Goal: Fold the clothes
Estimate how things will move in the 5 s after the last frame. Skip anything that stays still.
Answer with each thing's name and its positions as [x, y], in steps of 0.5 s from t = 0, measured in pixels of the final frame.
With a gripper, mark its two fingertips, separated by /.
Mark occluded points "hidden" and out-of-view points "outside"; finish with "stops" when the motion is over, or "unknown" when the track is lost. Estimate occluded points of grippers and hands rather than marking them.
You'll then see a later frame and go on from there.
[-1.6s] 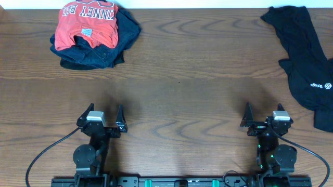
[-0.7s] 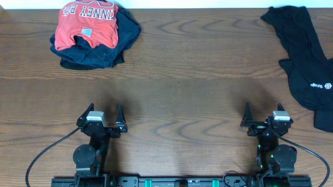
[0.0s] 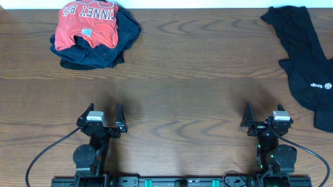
robot's left gripper: [94, 104]/[121, 105] [94, 104]/[121, 105] [95, 104]/[122, 105] [95, 104]/[122, 105] [95, 104]/[122, 105] [95, 104]/[122, 105] [95, 104]/[122, 105] [95, 104]/[122, 105] [94, 104]/[122, 105] [92, 100]/[120, 101] [91, 79]/[119, 79]
robot's right gripper: [249, 103]/[278, 104] [249, 103]/[278, 104] [249, 103]/[278, 104] [249, 103]/[278, 104] [249, 103]/[278, 104] [249, 103]/[278, 104] [249, 103]/[278, 104] [252, 102]/[281, 105] [251, 102]/[281, 104] [250, 99]/[281, 99] [245, 75]/[275, 71]

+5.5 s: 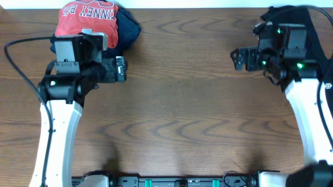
black t-shirt: [308, 68] [308, 68] [308, 68] [308, 68] [308, 68] [305, 64] [269, 69] [228, 87] [225, 90] [241, 83] [240, 84]
robot's left gripper: [101, 61]/[128, 63] [128, 62]/[151, 66] [155, 66]/[177, 77] [161, 69]/[182, 81] [162, 69]/[183, 81] [149, 61]/[171, 70] [129, 52]/[153, 58] [115, 51]/[141, 56] [113, 53]/[140, 58] [148, 53]/[170, 62] [174, 58]/[190, 73]
robot's right gripper: [232, 54]/[258, 51] [254, 48]/[278, 47] [276, 59]/[291, 61] [285, 66]/[298, 69] [290, 71]/[293, 71] [286, 61]/[286, 61] [237, 44]/[237, 44] [216, 64]/[216, 64] [295, 45]/[295, 45] [295, 47]/[295, 47] [292, 46]/[292, 46]

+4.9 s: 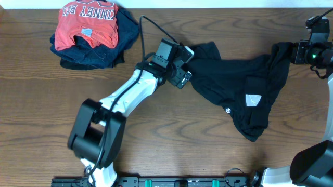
black t-shirt: [240, 84] [240, 84] [240, 84] [240, 84] [240, 84] [234, 81] [219, 71] [226, 79] [224, 75] [219, 71] [213, 68]
robot's left gripper: [172, 60]/[188, 75] [178, 58]/[191, 74] [180, 56]/[191, 71] [185, 63]/[191, 71] [188, 65]/[189, 66] [173, 46]/[173, 47] [135, 25]/[136, 26] [104, 40]/[105, 41] [132, 32]/[133, 32] [148, 18]/[148, 18] [152, 20]/[152, 20]
robot's right gripper: [292, 47]/[292, 47] [292, 46]/[292, 46] [291, 46]/[291, 46] [291, 46]/[291, 46] [292, 46]/[292, 46] [292, 46]/[292, 46] [321, 50]/[321, 50] outside outside [318, 26]/[318, 26] [279, 27]/[279, 27]

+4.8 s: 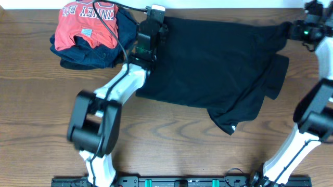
robot's left gripper: [153, 16]/[154, 16] [135, 17]/[156, 20] [119, 10]/[147, 14] [104, 49]/[135, 55] [117, 74]/[142, 78] [133, 89]/[148, 91] [137, 95]/[150, 96] [144, 93]/[145, 93] stops
robot's right gripper: [289, 26]/[289, 26] [273, 20]/[287, 23] [289, 10]/[317, 15] [278, 50]/[306, 59] [259, 87]/[284, 95] [232, 109]/[251, 115] [227, 117]/[247, 122] [230, 124]/[248, 129] [230, 131]/[241, 136] [228, 123]/[236, 127] [230, 129]/[231, 130]

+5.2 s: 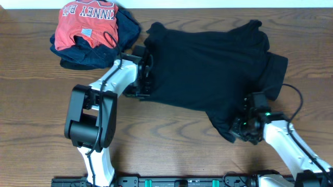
black t-shirt: [213, 72] [208, 69] [209, 78] [207, 82] [206, 84] [206, 84] [206, 85] [207, 84] [208, 79] [203, 73] [202, 71]
robot's left gripper: [140, 97]/[140, 97] [128, 86]/[128, 86] [123, 87]/[124, 87] [124, 86]/[124, 86] [125, 82]/[126, 82] [125, 81]/[126, 81] [125, 81]/[126, 81] [125, 82]/[126, 82] [123, 89]/[123, 89] [125, 75]/[126, 75] [144, 74]/[144, 74]
robot's right gripper: [236, 133]/[236, 133] [272, 112]/[272, 112] [293, 112]/[294, 112] [286, 111]/[288, 112] [236, 133]/[243, 135] [224, 141]/[232, 143] [227, 141]/[235, 144] [236, 140]/[236, 140] [258, 129]/[258, 129] [261, 105]/[261, 105] [260, 93]/[260, 93]

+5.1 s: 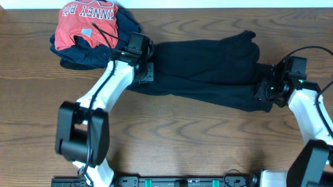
black t-shirt: [202, 71] [202, 71] [203, 71] [203, 71] [203, 71] [203, 71] [207, 72] [211, 73] stops
robot's left gripper: [145, 75]/[145, 75] [148, 67]/[148, 67] [143, 68]/[144, 68] [130, 70]/[152, 71] [104, 58]/[130, 55] [95, 60]/[123, 57] [95, 60]/[122, 57] [100, 58]/[127, 56] [114, 45]/[139, 46] [126, 39]/[148, 42] [141, 47]/[152, 47]
robot's right gripper: [260, 93]/[260, 93] [258, 92]/[258, 92] [265, 92]/[265, 92] [263, 86]/[272, 89] [261, 84]/[271, 89] [257, 98]/[258, 99] [272, 96]/[272, 96] [275, 87]/[285, 89] [269, 51]/[287, 53] [257, 51]/[275, 51] [257, 51]/[276, 51]

